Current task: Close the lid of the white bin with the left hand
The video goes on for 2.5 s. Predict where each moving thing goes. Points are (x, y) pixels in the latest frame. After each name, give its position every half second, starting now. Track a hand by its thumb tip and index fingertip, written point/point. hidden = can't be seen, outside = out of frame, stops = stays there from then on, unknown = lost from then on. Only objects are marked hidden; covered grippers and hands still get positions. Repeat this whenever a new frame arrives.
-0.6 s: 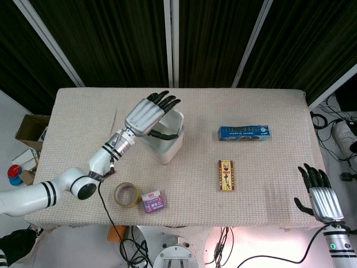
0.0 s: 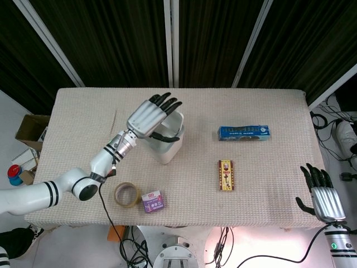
white bin lid: (149, 113) (155, 122) (158, 128) (160, 131) stops
left hand: (179, 139)/(182, 103) (181, 146)/(184, 109) (173, 155)/(177, 119) (162, 165)/(166, 130) (151, 164)/(152, 127) (133, 160)/(131, 122)

